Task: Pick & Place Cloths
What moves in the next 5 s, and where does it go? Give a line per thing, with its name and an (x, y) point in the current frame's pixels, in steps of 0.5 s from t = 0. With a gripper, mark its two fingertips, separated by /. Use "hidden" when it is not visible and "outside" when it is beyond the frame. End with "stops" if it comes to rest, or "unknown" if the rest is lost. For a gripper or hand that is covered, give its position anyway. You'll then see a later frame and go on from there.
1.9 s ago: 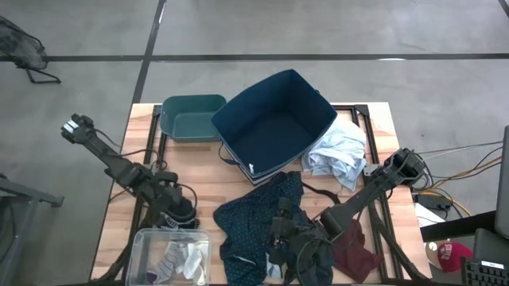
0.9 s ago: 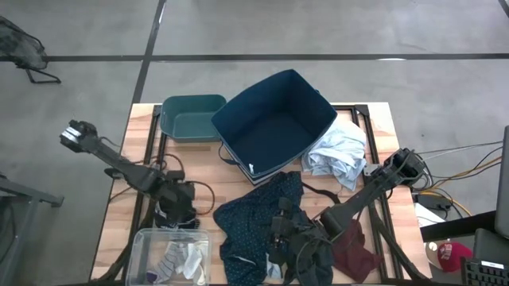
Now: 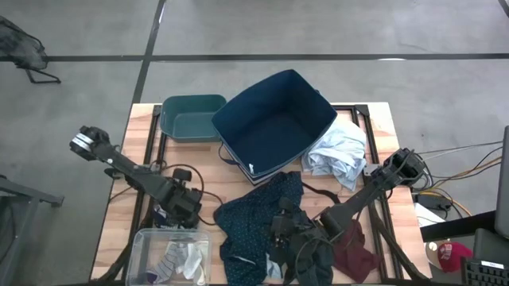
dark navy underwear: (176, 216) (192, 191) (196, 156) (188, 123) (183, 111) (199, 115) (201, 112) (189, 102) (188, 106) (191, 113) (194, 121)
left gripper: (171, 214)/(167, 216) (192, 180)/(188, 183) (194, 145)/(192, 149) (183, 110)/(181, 113) (179, 97)/(177, 100) (197, 98)/(195, 101) (202, 95)/(198, 97) (189, 87)/(186, 88) (189, 93)/(185, 95) (192, 103)/(188, 106) (195, 114)/(191, 116)

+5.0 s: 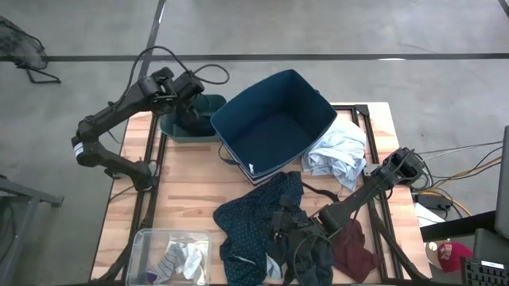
left gripper: (195, 114)/(191, 116) (199, 110)/(188, 116) (203, 113)/(189, 124) (199, 115)/(190, 125) (196, 117)/(190, 126) (193, 124)/(190, 132) (190, 148)/(188, 154) (195, 170)/(194, 173) (194, 193)/(193, 195) (199, 206)/(198, 207) (204, 211)/(203, 213)
right gripper: (274, 235)/(275, 240) (274, 235)/(275, 240) (274, 235)/(275, 240) (274, 235)/(275, 240) (274, 235)/(275, 240) (274, 235)/(275, 240) (274, 235)/(275, 240) (274, 237)/(275, 241) (275, 238)/(277, 242) (284, 240)/(287, 244) (297, 241)/(291, 251)

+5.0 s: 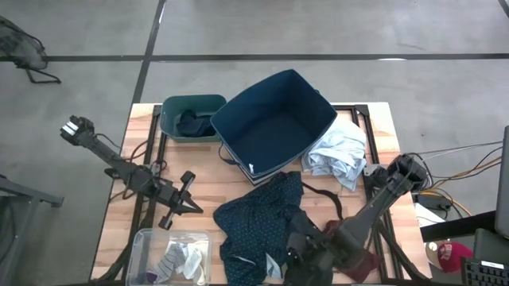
slate blue underwear: (309, 251) (309, 251) (308, 250) (303, 246) (286, 235) (260, 221) (248, 216) (245, 222) (243, 222) (240, 221) (207, 156)
left gripper: (204, 211)/(203, 213) (204, 213)/(203, 214) (205, 214)/(204, 216) (206, 214)/(205, 216) (207, 213)/(205, 217) (214, 209)/(209, 223) (227, 208)/(219, 231) (236, 210)/(227, 237) (233, 213)/(229, 227) (227, 211)/(227, 215) (202, 158)/(203, 162)
right gripper: (297, 241)/(291, 251) (310, 241)/(295, 255) (309, 246)/(301, 254) (302, 246)/(299, 249) (287, 236)/(285, 240) (264, 222)/(263, 226) (248, 216)/(247, 220) (241, 221)/(241, 225) (244, 223)/(244, 232) (249, 226)/(249, 245) (256, 235)/(256, 254)

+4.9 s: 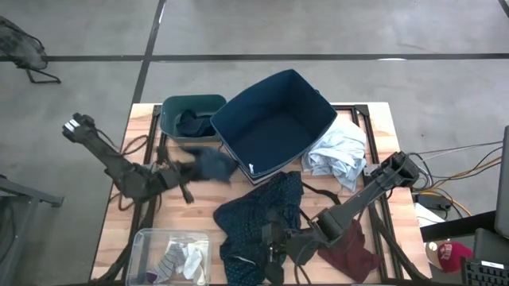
slate blue underwear: (212, 164) (190, 125) (188, 105) (193, 103) (200, 109) (199, 122) stops
left gripper: (207, 166)/(208, 170) (182, 127)/(184, 130) (181, 107)/(184, 109) (189, 104)/(191, 107) (198, 109)/(200, 112) (200, 114)/(200, 122) (207, 112)/(208, 126) (207, 153)/(204, 163) (210, 194)/(207, 200) (216, 219)/(213, 223) (220, 226)/(218, 230)
right gripper: (256, 235)/(256, 254) (257, 234)/(257, 254) (258, 234)/(258, 253) (258, 234)/(258, 253) (258, 234)/(258, 253) (258, 234)/(258, 253) (258, 234)/(258, 253) (264, 234)/(259, 251) (273, 231)/(264, 248) (288, 229)/(278, 247) (316, 230)/(305, 248)

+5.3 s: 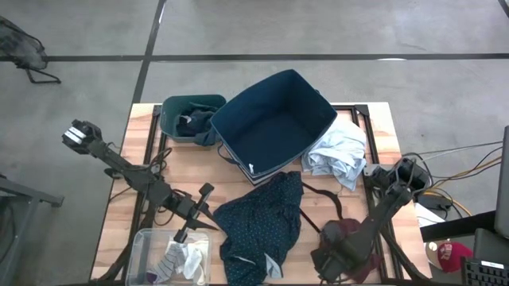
maroon underwear: (348, 249) (348, 249) (348, 249) (347, 249) (325, 242) (303, 237) (279, 232) (246, 229) (248, 223) (244, 226) (232, 206)
left gripper: (220, 226)/(218, 230) (220, 226)/(218, 230) (220, 226)/(218, 230) (220, 226)/(218, 230) (221, 224)/(218, 228) (222, 220)/(219, 227) (225, 211)/(219, 229) (235, 213)/(226, 236) (245, 219)/(238, 237) (240, 223)/(239, 227) (228, 203)/(228, 207)
right gripper: (334, 235)/(321, 251) (342, 238)/(326, 254) (338, 242)/(331, 249) (334, 244)/(331, 247) (319, 238)/(317, 241) (304, 233)/(302, 236) (281, 229)/(279, 233) (251, 227)/(250, 231) (248, 221)/(247, 227) (251, 218)/(249, 235) (261, 224)/(257, 245)

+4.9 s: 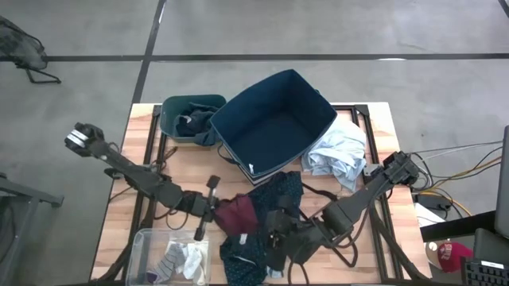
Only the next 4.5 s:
maroon underwear: (235, 216) (205, 158) (179, 112) (178, 101) (182, 106) (188, 112) (188, 119) stops
left gripper: (231, 214)/(231, 218) (201, 157)/(203, 160) (175, 114)/(178, 116) (176, 103)/(179, 105) (182, 106)/(184, 109) (188, 114)/(189, 117) (191, 120)/(190, 125) (200, 123)/(197, 133) (208, 133)/(204, 147) (209, 167)/(205, 177)
right gripper: (259, 224)/(256, 245) (265, 225)/(259, 244) (266, 225)/(260, 244) (266, 225)/(260, 244) (266, 225)/(260, 244) (266, 225)/(260, 244) (266, 225)/(260, 244) (266, 224)/(260, 244) (267, 225)/(260, 244) (272, 228)/(264, 247)

